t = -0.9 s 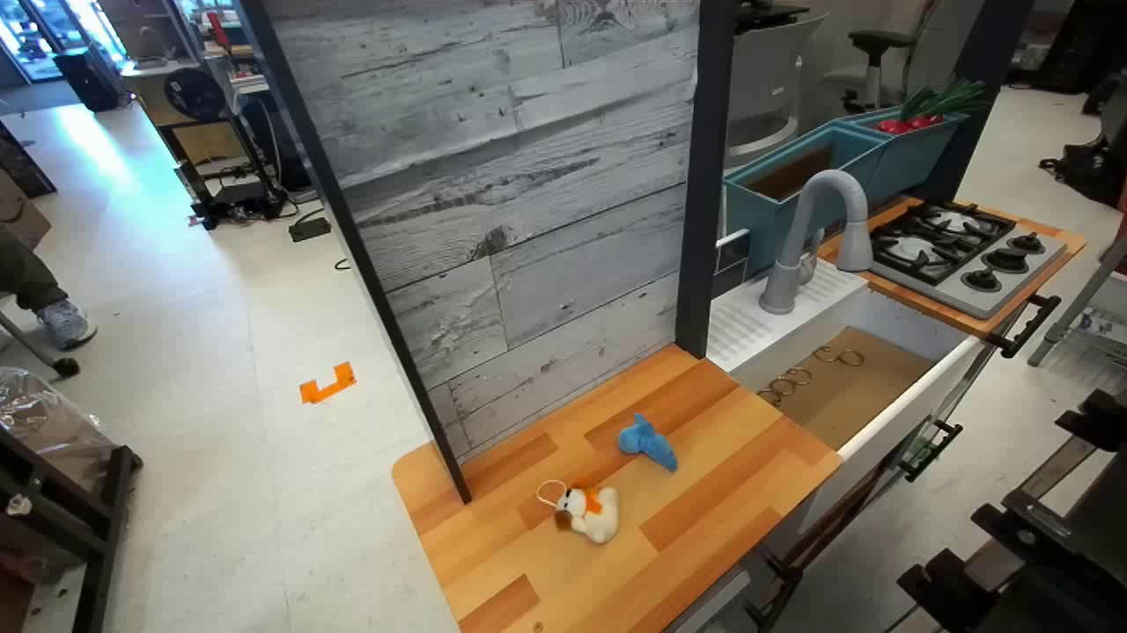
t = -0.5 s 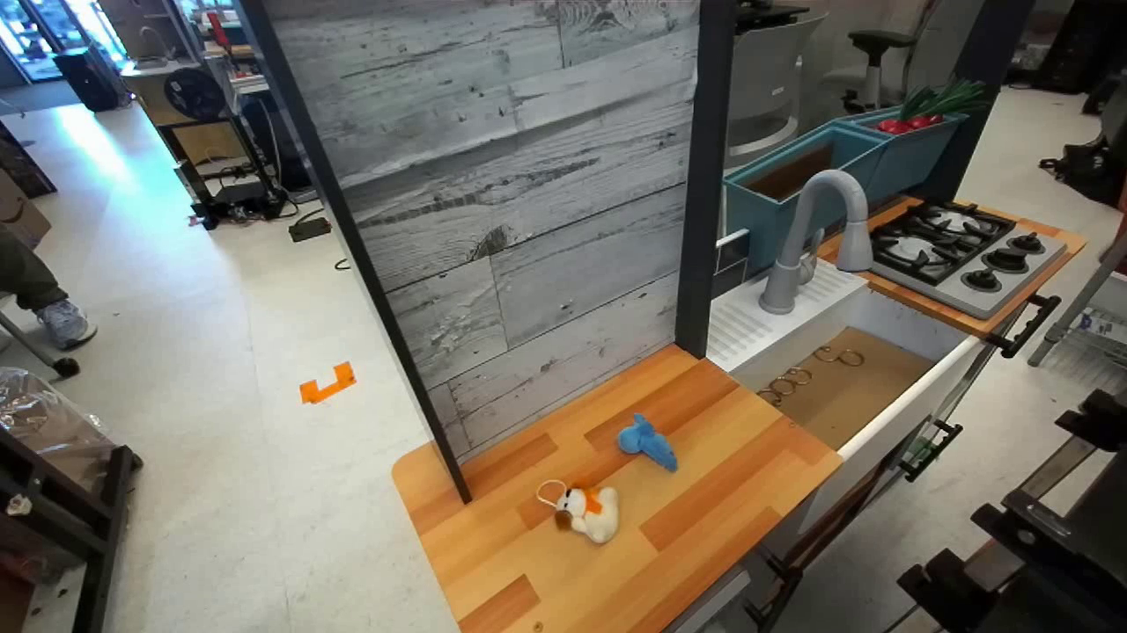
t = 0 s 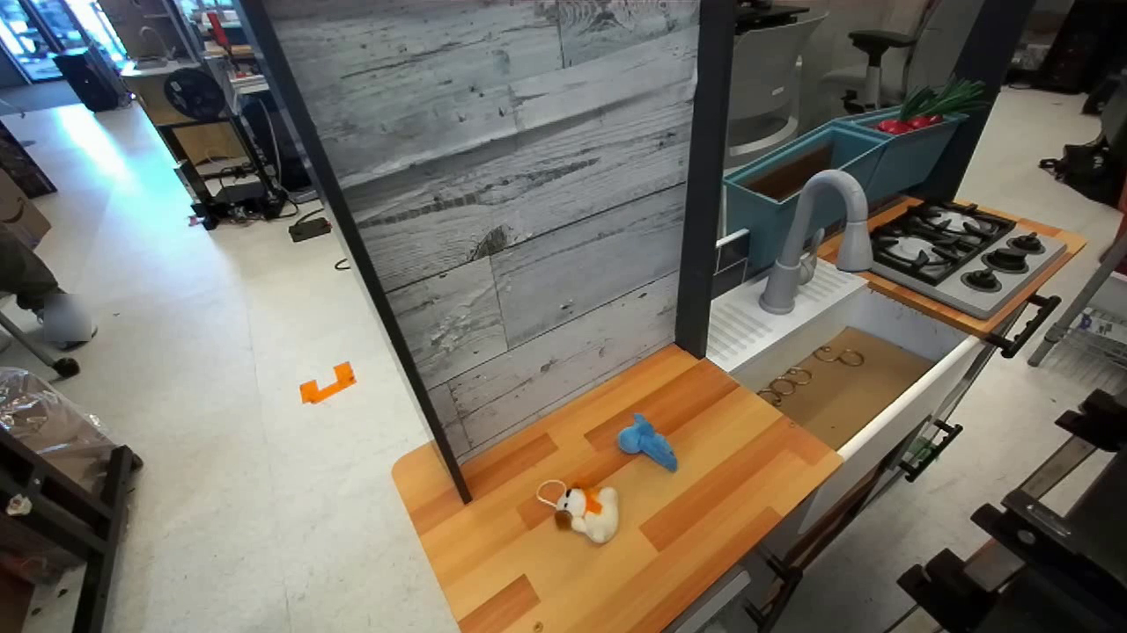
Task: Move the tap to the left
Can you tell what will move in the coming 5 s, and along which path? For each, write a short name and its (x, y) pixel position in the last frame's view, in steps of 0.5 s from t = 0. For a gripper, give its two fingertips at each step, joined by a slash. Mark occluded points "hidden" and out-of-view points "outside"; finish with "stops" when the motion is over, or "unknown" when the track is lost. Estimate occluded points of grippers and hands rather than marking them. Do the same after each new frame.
gripper: outside outside outside (1063, 117)/(999, 147) (1023, 164)/(954, 191) (991, 205)/(921, 228) (961, 232)/(891, 254) (922, 250)/(855, 271) (883, 231)/(818, 250) (885, 240)/(822, 259) (854, 266)/(793, 288)

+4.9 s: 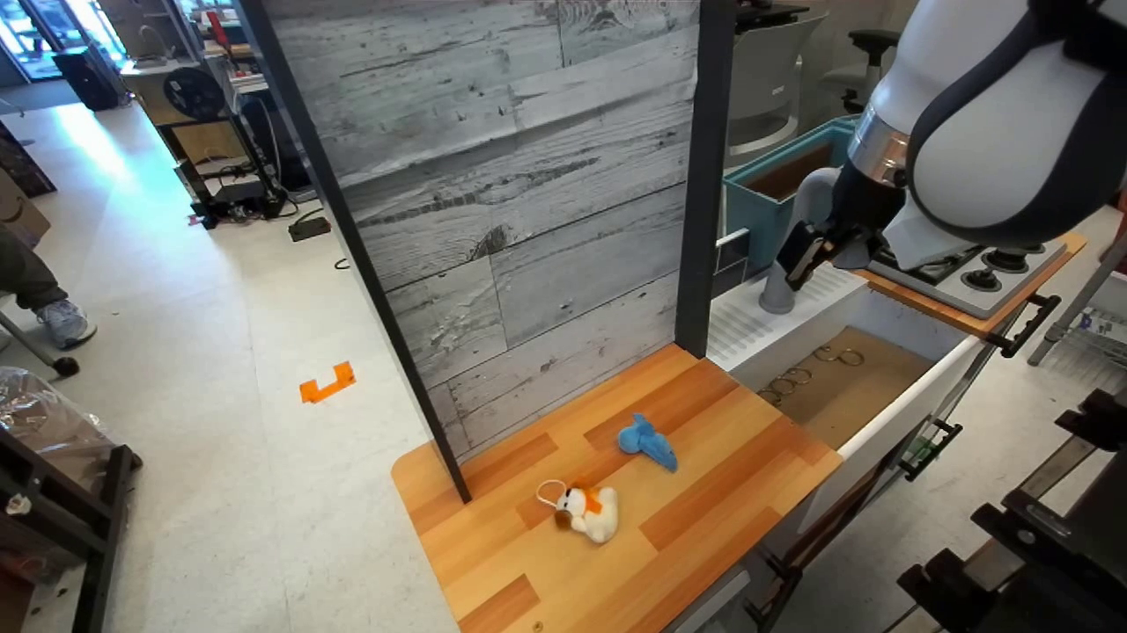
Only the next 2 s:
gripper: (856, 264)/(795, 287) (837, 272)/(777, 294) (760, 286)/(700, 312) (774, 320)/(711, 350) (918, 325)/(846, 361)

